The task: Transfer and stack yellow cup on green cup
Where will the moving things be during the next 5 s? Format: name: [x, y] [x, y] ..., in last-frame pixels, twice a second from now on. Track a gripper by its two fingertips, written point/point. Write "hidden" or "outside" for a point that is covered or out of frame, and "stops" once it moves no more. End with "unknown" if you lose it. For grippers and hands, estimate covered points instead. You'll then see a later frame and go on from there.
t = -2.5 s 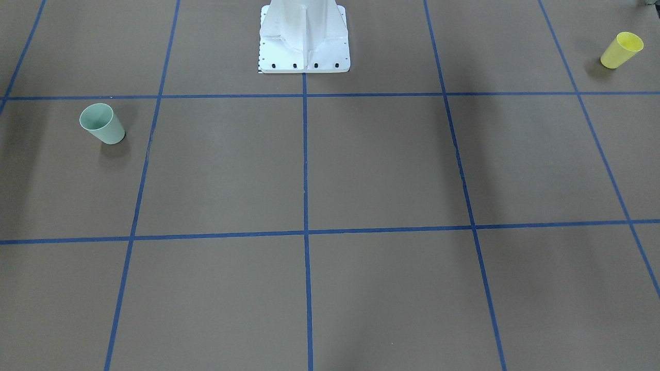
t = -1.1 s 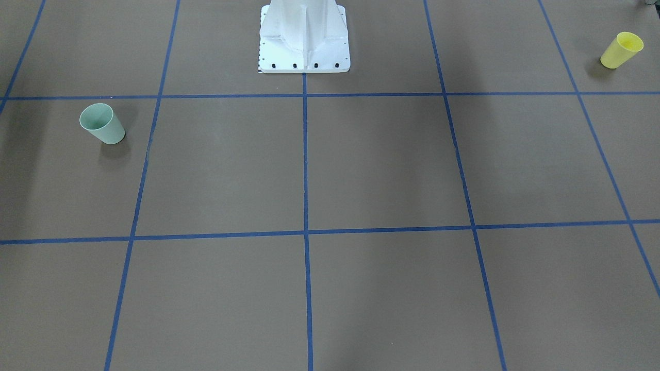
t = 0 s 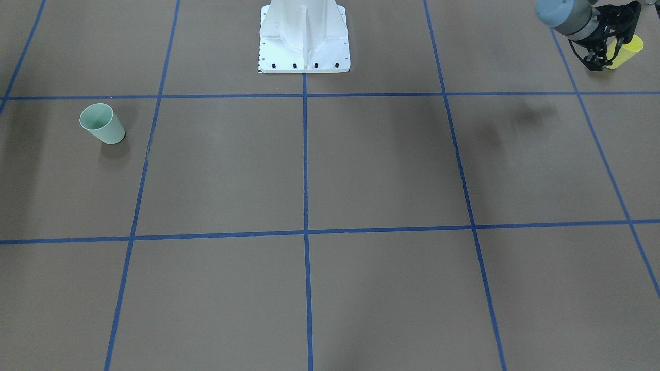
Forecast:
robot's left gripper: [619, 31]/[608, 64] [602, 35]/[606, 64] [603, 39]/[612, 65] [604, 36]/[615, 61] [612, 39]/[623, 63] [624, 38]/[634, 62] [651, 28]/[659, 47] outside outside outside outside

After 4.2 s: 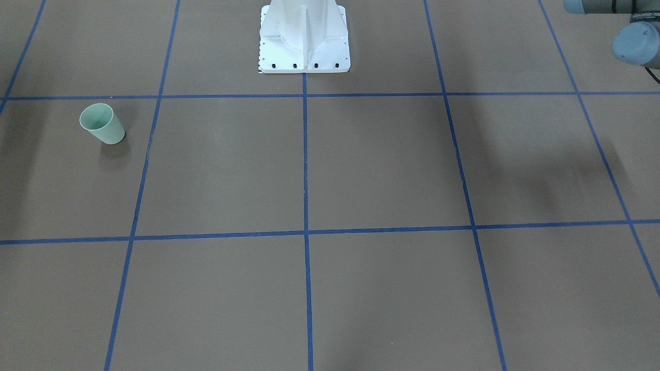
yellow cup: hidden hidden hidden [597, 189] [535, 173] [450, 152] [395, 138] [347, 126] [324, 120] [313, 117] [305, 114]
robot's left gripper: outside outside outside [632, 201]/[596, 205] [560, 193]/[525, 183] [449, 172]/[421, 152] [382, 155]/[361, 131] [340, 141]/[324, 116] [316, 138]/[301, 112] [305, 135]/[290, 108] [303, 133]/[289, 107]
robot's right gripper: outside outside outside outside [28, 160]/outside [141, 171]/[105, 186] [238, 155]/[203, 176] [273, 137]/[239, 160] [296, 127]/[261, 147] [301, 126]/[266, 144] [304, 124]/[270, 140]

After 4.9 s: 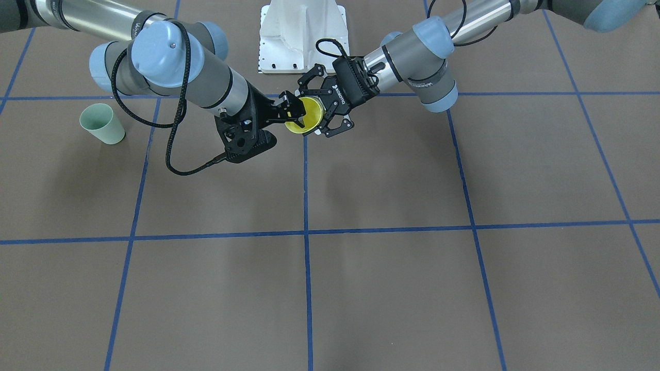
yellow cup: [305, 114] [305, 114] [304, 114] [304, 113] [304, 113] [303, 113] [299, 115] [283, 121] [226, 144] [169, 168] [128, 142]
robot's left gripper: [303, 133]/[289, 107] [303, 133]/[289, 107] [303, 133]/[289, 106] [303, 132]/[289, 105] [302, 132]/[289, 105] [301, 131]/[287, 104] [307, 136]/[288, 99] [308, 138]/[289, 101] [335, 152]/[312, 117] [419, 179]/[388, 152] [515, 204]/[475, 184]
robot's right gripper: [303, 124]/[269, 141] [303, 120]/[274, 135] [299, 117]/[282, 126] [298, 116]/[284, 124] [294, 118]/[288, 122] [293, 118]/[288, 121] [287, 120]/[285, 121] [277, 127]/[275, 128] [235, 160]/[233, 161] [152, 173]/[150, 174] [97, 138]/[95, 139]

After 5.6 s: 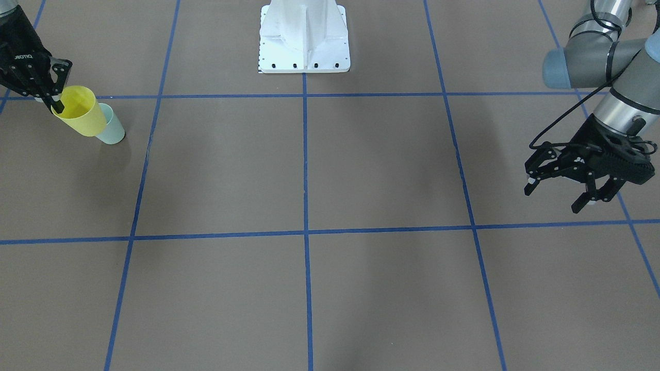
yellow cup: [80, 110] [82, 105] [83, 100] [83, 102] [84, 103] [90, 110] [98, 118] stops
robot's left gripper: [572, 210]/[528, 194] [576, 211]/[532, 195] [578, 212]/[534, 196] [579, 212]/[535, 197] [579, 212]/[535, 197] [580, 213]/[536, 198] [584, 213]/[540, 199] [637, 216]/[591, 203] outside outside outside
robot's right gripper: [64, 113]/[62, 113] [65, 107]/[63, 108] [69, 104]/[67, 104] [69, 107]/[67, 107] [72, 108]/[70, 108] [76, 109]/[74, 109] [87, 110]/[64, 114] [72, 118]/[30, 121] [3, 138]/outside outside outside

